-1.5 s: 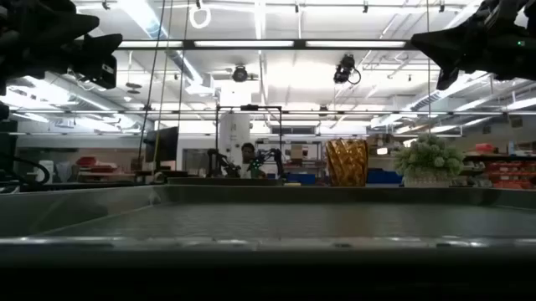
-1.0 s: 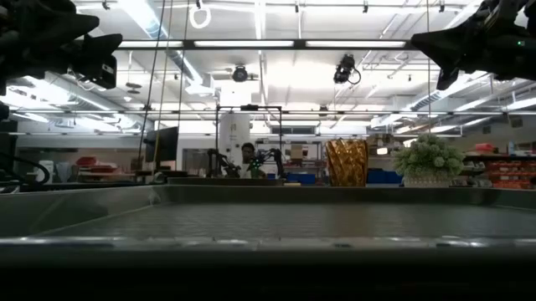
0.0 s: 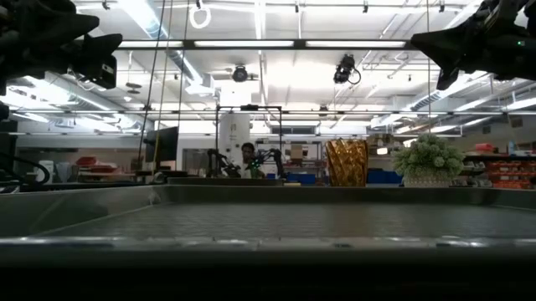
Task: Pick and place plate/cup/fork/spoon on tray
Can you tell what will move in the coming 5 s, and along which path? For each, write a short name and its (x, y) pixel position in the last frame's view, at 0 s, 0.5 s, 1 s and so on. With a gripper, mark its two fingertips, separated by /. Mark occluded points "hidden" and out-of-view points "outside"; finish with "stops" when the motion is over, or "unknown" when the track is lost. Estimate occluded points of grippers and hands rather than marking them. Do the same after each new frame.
robot's left gripper: (119, 40)/(97, 24) (119, 40)/(97, 24) (119, 41)/(97, 23) (132, 30)/(117, 11) (141, 49)/(140, 35) stops
robot's right gripper: (412, 40)/(411, 41) (412, 40)/(411, 41) (414, 34)/(413, 35) (422, 16)/(422, 17) (384, 60)/(385, 61) (363, 97)/(365, 98) (355, 120)/(358, 121) (349, 134)/(353, 135) (351, 143)/(355, 143) (354, 143)/(356, 143) (357, 144)/(359, 144)

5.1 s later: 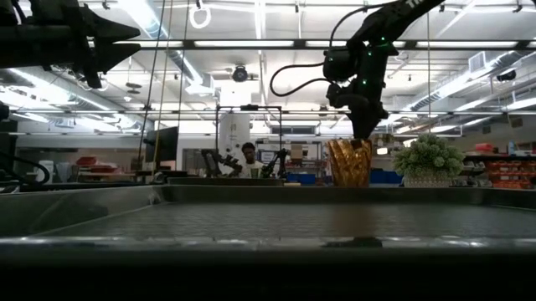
amber textured cup: (350, 164) (366, 149) (382, 135) (414, 139) (449, 148) (465, 154) stops
robot's left gripper: (141, 47)/(140, 33) (141, 47)/(140, 33) (141, 47)/(140, 33) (141, 47)/(140, 33) (141, 47)/(140, 33) (141, 47)/(140, 33) (151, 83)/(152, 71) (159, 128)/(167, 121) (166, 166)/(176, 163) (173, 185)/(184, 184) (177, 190)/(182, 190)
robot's right gripper: (358, 144)/(358, 144) (360, 136)/(360, 136) (376, 114)/(376, 114) (421, 108)/(421, 108) (452, 128)/(452, 128) (453, 127)/(454, 129) (452, 106)/(453, 111) (394, 84)/(397, 87) (371, 84)/(374, 86) (365, 86)/(368, 89) (362, 83)/(365, 86)

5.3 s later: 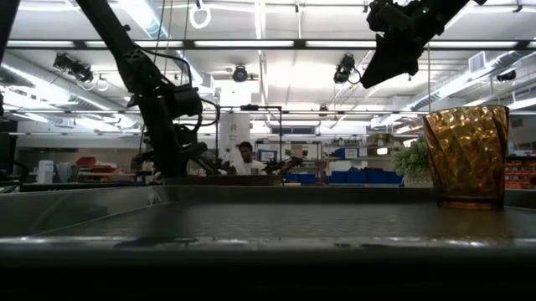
dark round plate: (223, 181) (228, 182) (253, 162) (280, 145) (351, 171) (411, 187) (444, 190) (435, 192) (440, 192) (460, 193) (480, 193)
robot's left gripper: (180, 189)/(182, 189) (191, 179)/(192, 179) (221, 151)/(221, 151) (248, 143)/(248, 142) (292, 153)/(292, 153) (331, 157)/(332, 157) (342, 164)/(346, 162) (284, 162)/(285, 159) (228, 194)/(222, 193) (252, 194)/(254, 189) (309, 190)/(319, 183)
robot's right gripper: (362, 83)/(364, 86) (362, 83)/(365, 86) (364, 84)/(367, 87) (366, 86)/(368, 88) (366, 87)/(368, 90) (365, 87)/(367, 89) (363, 85)/(365, 88) (363, 84)/(365, 87) (356, 76)/(358, 79) (354, 71)/(355, 74) (355, 68)/(355, 72)

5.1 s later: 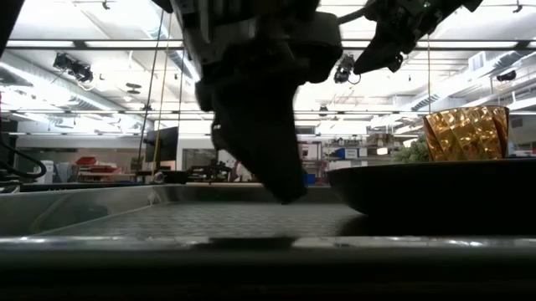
fork with reddish handle: hidden hidden hidden hidden hidden hidden hidden hidden (74, 145) (201, 186) (228, 172)
robot's left gripper: (284, 198)/(291, 192) (161, 178)/(170, 177) (20, 163)/(22, 164) outside outside/(1, 209) outside outside (33, 175)/(36, 175) (125, 151)/(128, 150) (224, 187)/(226, 186) (249, 155)/(251, 154)
robot's right gripper: (355, 67)/(355, 72) (355, 54)/(354, 59) (355, 39)/(353, 44) (354, 36)/(352, 42) (354, 33)/(351, 39) (353, 31)/(350, 37) stops

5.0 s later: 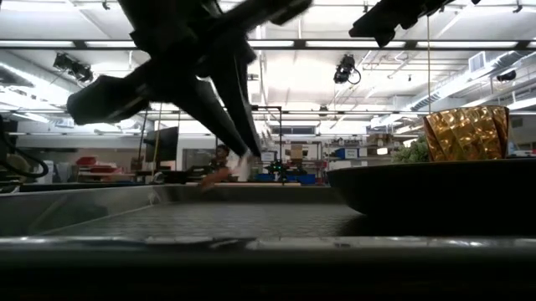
fork with reddish handle: (228, 172) (252, 196) (262, 207) (263, 211) (264, 215) stops
robot's left gripper: (249, 155)/(251, 154) (268, 178)/(274, 175) (265, 193)/(272, 189) (261, 193)/(268, 190) (242, 198)/(271, 187) (165, 152)/(190, 143) outside outside outside outside outside

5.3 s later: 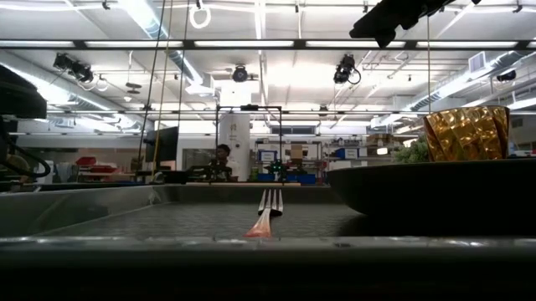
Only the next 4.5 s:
spoon with wooden handle: hidden hidden hidden (151, 139) (146, 184) (159, 204) (152, 208) (157, 216) stops
robot's left gripper: outside outside (81, 134)/(93, 129) (168, 142)/(181, 136) (174, 176)/(190, 170) (178, 193)/(193, 188) (165, 213)/(187, 206) (146, 202)/(188, 191) (172, 106)/(197, 85) (254, 12)/outside
robot's right gripper: (355, 30)/(352, 35) (354, 28)/(351, 33) (354, 27)/(350, 33) (354, 25)/(351, 31) (354, 25)/(350, 30) (354, 25)/(351, 31) (354, 25)/(351, 31) (355, 25)/(351, 31) (394, 34)/(387, 42) (418, 28)/(410, 36)

